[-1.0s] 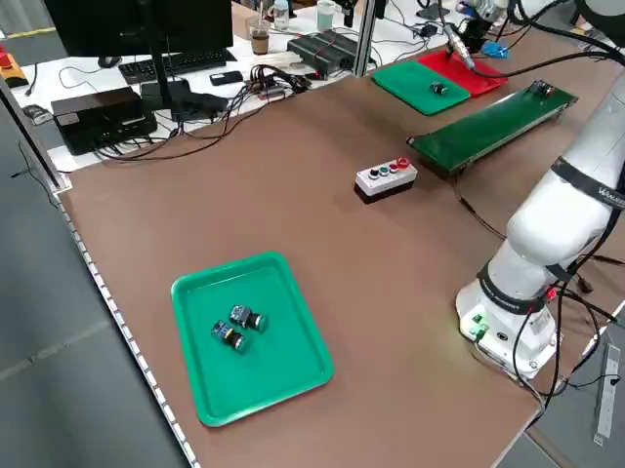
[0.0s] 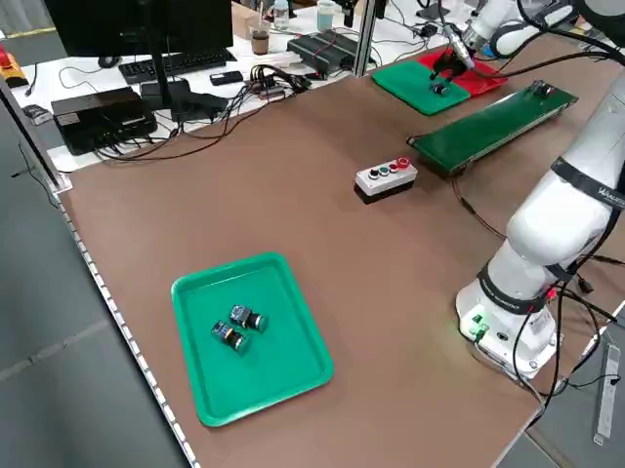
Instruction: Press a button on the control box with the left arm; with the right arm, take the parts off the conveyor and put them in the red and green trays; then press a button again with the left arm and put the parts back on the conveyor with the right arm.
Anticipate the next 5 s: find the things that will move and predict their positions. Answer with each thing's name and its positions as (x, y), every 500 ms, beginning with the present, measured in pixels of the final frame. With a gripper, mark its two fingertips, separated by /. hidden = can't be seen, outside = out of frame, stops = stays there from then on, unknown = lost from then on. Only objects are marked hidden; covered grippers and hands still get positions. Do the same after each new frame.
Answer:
green-capped push button switch: (439, 89) (439, 89) (438, 89) (437, 89) (440, 87) (448, 79) (458, 71) (474, 73) (478, 98) (478, 109) (478, 116)
robot's right gripper: (445, 83)/(430, 81) (442, 90)/(428, 88) (437, 90)/(429, 89) (437, 91)/(428, 89) (436, 90)/(429, 89) (440, 89)/(432, 88) (458, 72)/(450, 72) (474, 75)/(465, 76) (476, 100)/(468, 100) (477, 115)/(469, 117) (478, 122)/(469, 124)

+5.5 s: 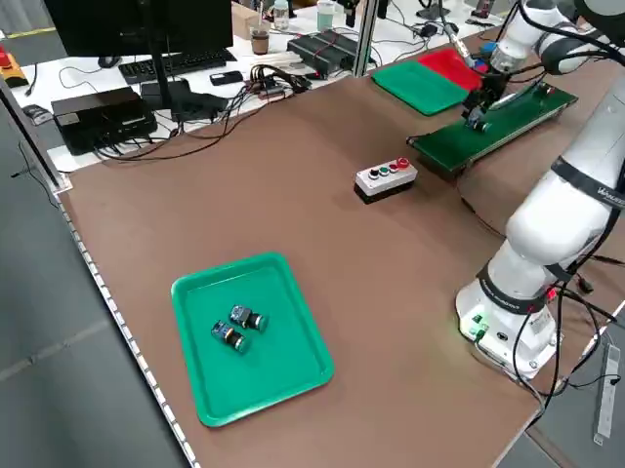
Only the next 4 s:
robot's right gripper: (481, 112)/(464, 117) (478, 69)/(460, 72) (488, 26)/(470, 25) outside outside outside outside outside outside

